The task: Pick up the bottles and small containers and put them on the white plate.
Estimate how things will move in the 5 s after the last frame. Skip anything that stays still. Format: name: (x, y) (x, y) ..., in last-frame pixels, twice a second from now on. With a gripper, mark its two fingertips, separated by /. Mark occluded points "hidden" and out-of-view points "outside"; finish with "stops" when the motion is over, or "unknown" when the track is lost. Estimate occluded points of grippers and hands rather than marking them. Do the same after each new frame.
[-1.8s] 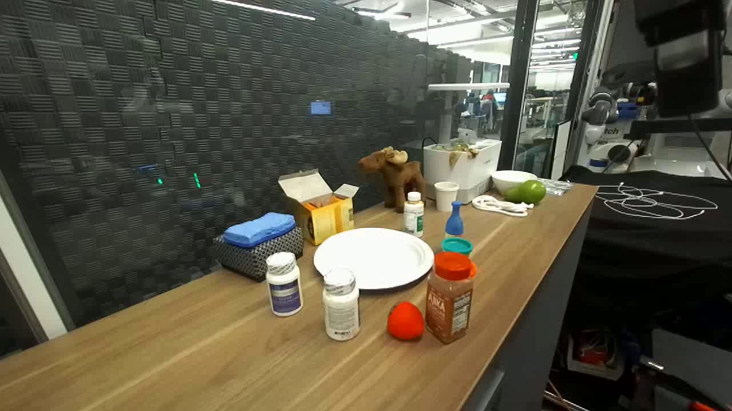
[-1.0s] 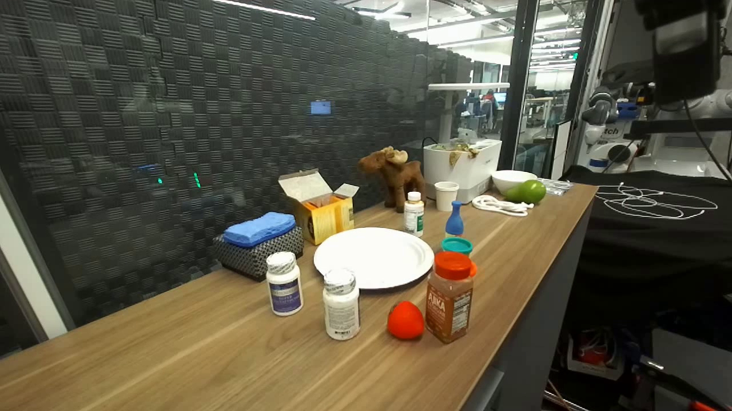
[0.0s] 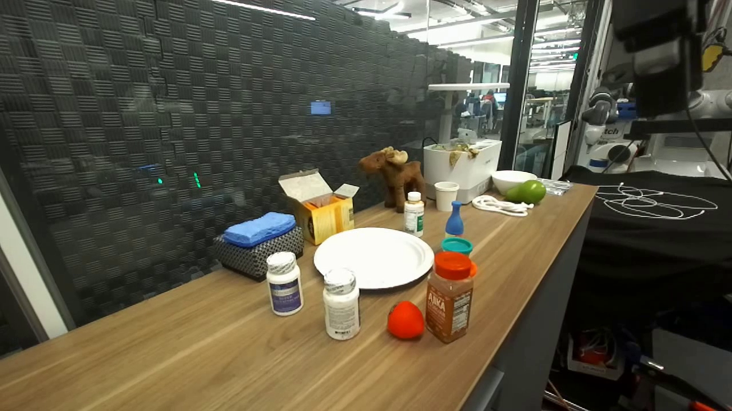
white bottle with green label: (414, 215) (414, 215) (414, 215) (414, 215) (414, 215) (414, 215) (414, 215) (416, 213) (422, 191) (391, 197) (364, 205)
gripper: (676, 92)/(659, 113) (546, 106)/(514, 120) (473, 140)/(443, 145) (438, 166)/(410, 175) (435, 178)/(407, 188) (433, 184)/(406, 195) (431, 193)/(409, 202) (425, 198)/(416, 202) (430, 173)/(421, 177) (395, 149)/(385, 154) (371, 188)/(360, 194)

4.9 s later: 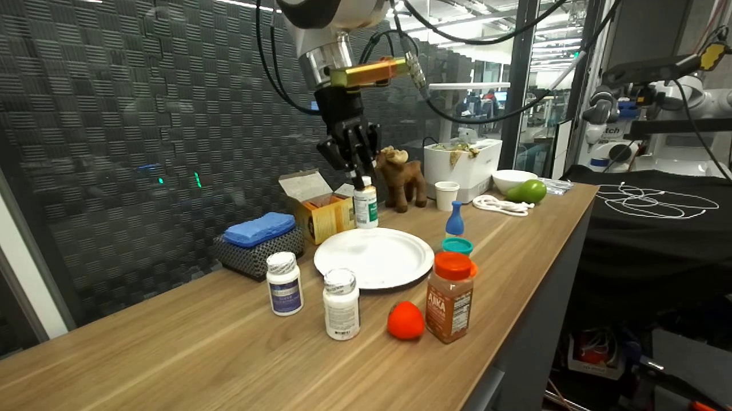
white bottle with green label: (365, 203) (356, 215) (348, 227) stops
gripper: (373, 183)/(363, 189) (362, 207)/(352, 214) (355, 209)/(344, 215) (350, 188)/(319, 201) (318, 167)/(274, 180) (279, 202)/(225, 225) (300, 226)/(256, 256) (318, 239)/(281, 269) (317, 245)/(281, 273) (311, 255)/(276, 285) (307, 258)/(274, 290)

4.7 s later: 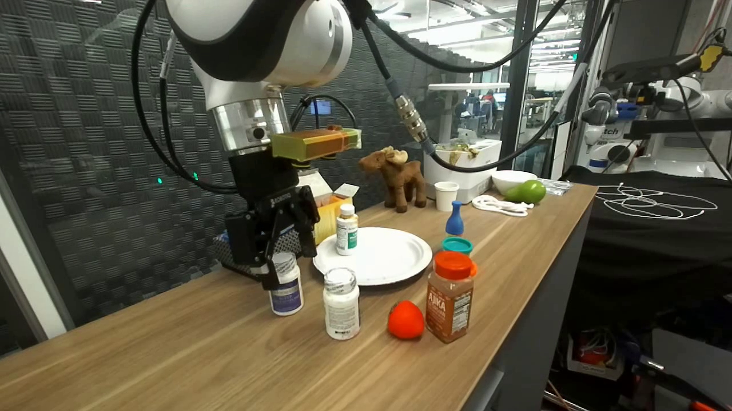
white bottle with purple label: (284, 284) (284, 284) (284, 283) (291, 270) (315, 232) (331, 236) (339, 244) stops
gripper: (310, 258)/(276, 288) (304, 256)/(272, 287) (289, 258)/(272, 275) (296, 244)/(280, 259) (321, 209)/(306, 220) (337, 216)/(322, 227) (346, 223)/(331, 233) (348, 228)/(331, 237) (352, 216)/(319, 233) (356, 200)/(315, 221) (360, 232)/(306, 261)

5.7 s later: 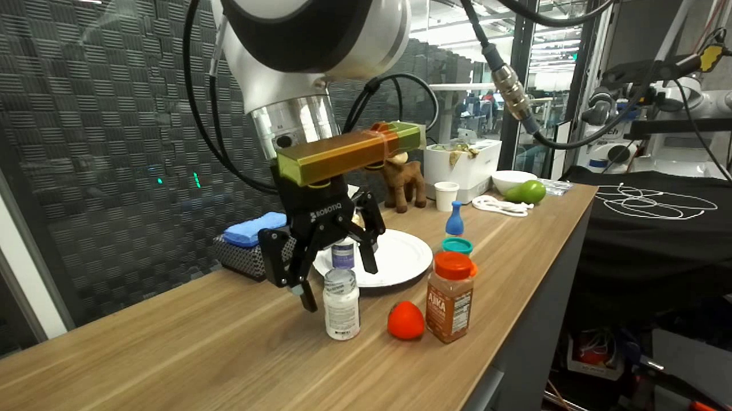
white bottle with text label: (341, 305) (340, 288) (339, 271) (354, 241) (389, 206) (395, 220) (397, 232) (386, 228) (379, 225) (373, 228) (373, 229)
gripper: (370, 273)/(314, 308) (359, 277)/(322, 299) (355, 279)/(329, 294) (368, 207)/(342, 216) (411, 184)/(388, 190) (422, 199)/(401, 206) (411, 216)/(391, 222) (398, 212)/(378, 216) (392, 210)/(372, 214) (385, 215)/(365, 217) (387, 215)/(362, 218)

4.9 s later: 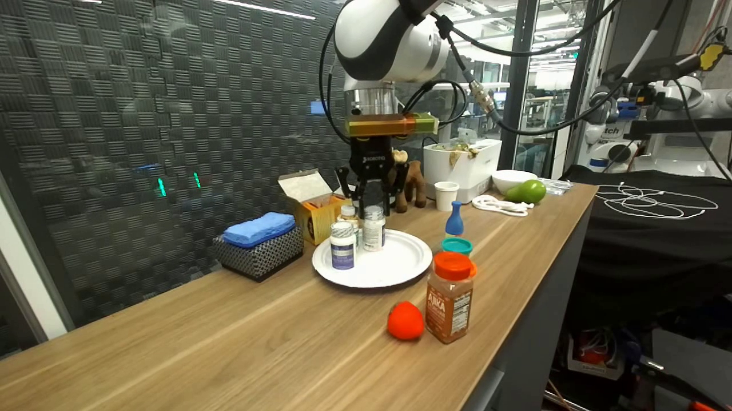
gripper: (386, 216)/(364, 219) (393, 195)/(351, 199) (406, 167)/(360, 173) (436, 180)/(385, 191) (459, 204)/(407, 217) (462, 208)/(409, 220) (473, 234)/(419, 239) (489, 244)/(435, 246) (478, 244)/(429, 242) (473, 254)/(424, 252) (475, 260)/(425, 258)

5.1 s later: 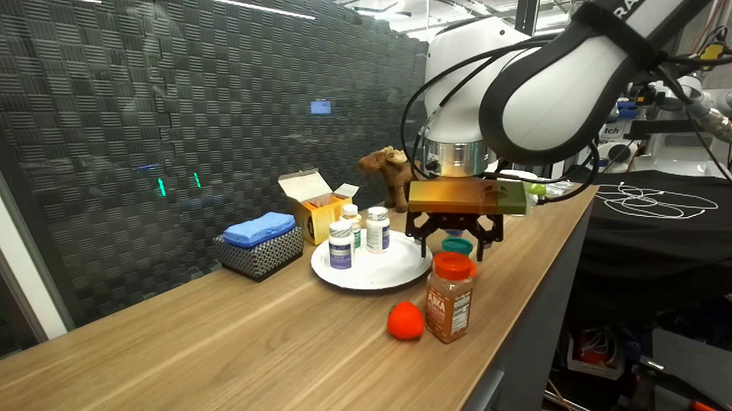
green tub with teal lid: (455, 256) (455, 256) (454, 256) (454, 245) (441, 221) (415, 230) (402, 238) stops
gripper: (476, 259)/(425, 256) (479, 252)/(429, 246) (469, 256)/(439, 252) (471, 245)/(441, 240) (456, 219)/(426, 214) (428, 224)/(402, 221) (413, 237)/(388, 235) (419, 232)/(377, 229) (420, 220)/(373, 217) (458, 238)/(402, 243) (483, 251)/(424, 259)

